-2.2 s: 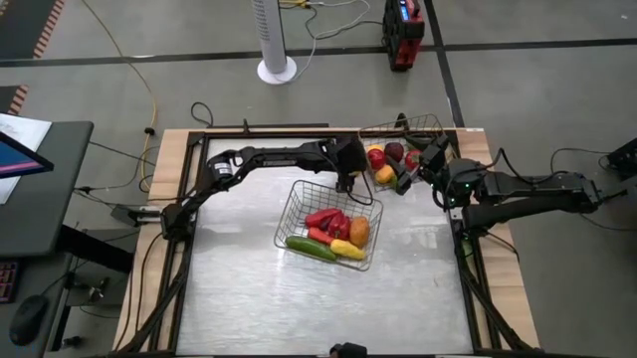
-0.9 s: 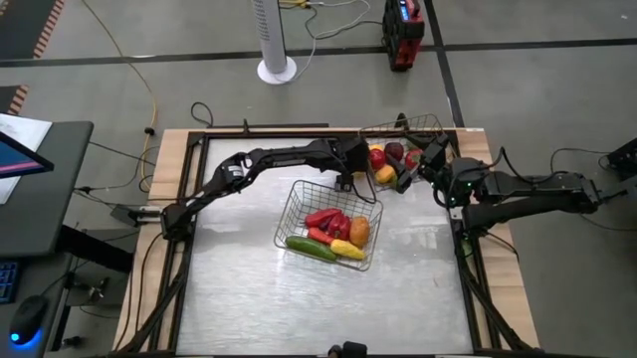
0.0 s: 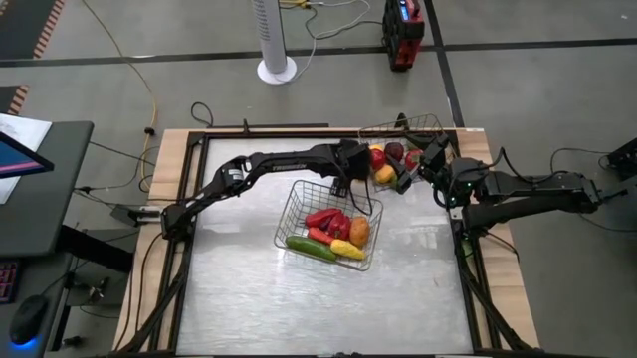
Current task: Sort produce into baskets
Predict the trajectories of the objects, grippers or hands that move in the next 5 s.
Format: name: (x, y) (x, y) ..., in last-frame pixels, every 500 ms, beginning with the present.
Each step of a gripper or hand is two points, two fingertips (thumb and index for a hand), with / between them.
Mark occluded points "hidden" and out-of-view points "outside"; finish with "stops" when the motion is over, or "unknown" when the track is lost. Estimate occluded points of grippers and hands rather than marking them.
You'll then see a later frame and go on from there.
robot's left gripper: (351, 162)/(348, 177) (363, 165)/(358, 180) (359, 168)/(354, 183) (356, 163)/(352, 178) (347, 157)/(346, 172) (333, 151)/(333, 166) (322, 158)/(319, 173) (320, 162)/(313, 175) (322, 163)/(310, 174) (324, 172)/(311, 181) (319, 168)/(308, 179)

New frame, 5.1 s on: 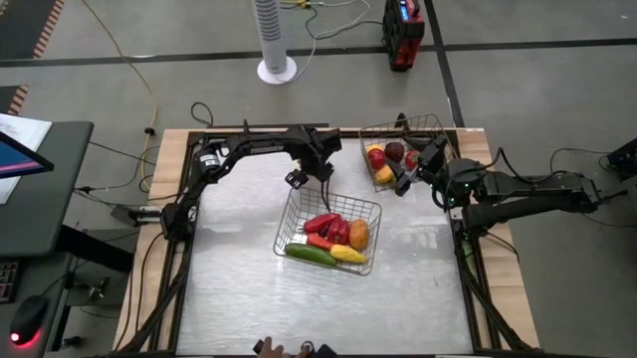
yellow lemon: hidden (310, 163) (311, 164) (321, 165) (338, 165) (366, 162) (379, 135) (384, 161) (386, 177) stops
hand on the left: (305, 349)/(280, 346) (297, 337)/(272, 338) (295, 337)/(273, 336) (293, 347)/(275, 342) (291, 356)/(277, 349) outside outside outside outside outside outside
robot's left gripper: (318, 167)/(307, 179) (309, 156)/(301, 168) (311, 157)/(306, 167) (315, 158)/(310, 166) (337, 164)/(332, 174) (363, 159)/(360, 170) (376, 129)/(379, 140) (379, 133)/(382, 150) (373, 132)/(375, 154) (330, 136)/(333, 155) (285, 168)/(288, 184)

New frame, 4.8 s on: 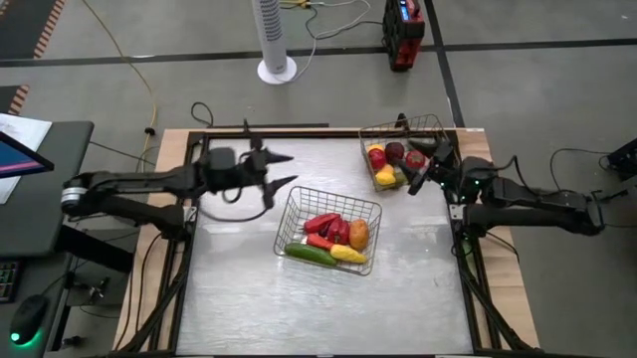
robot's left gripper: (296, 156)/(301, 173) (274, 173)/(279, 188) (259, 180)/(264, 194) (248, 184)/(252, 199) (248, 189)/(251, 204) (246, 187)/(250, 201) (246, 186)/(249, 199) (249, 191)/(252, 205) stops
robot's right gripper: (394, 159)/(408, 142) (391, 171)/(402, 156) (392, 183)/(403, 167) (403, 185)/(412, 167) (403, 189)/(410, 171) (401, 192)/(408, 178) stops

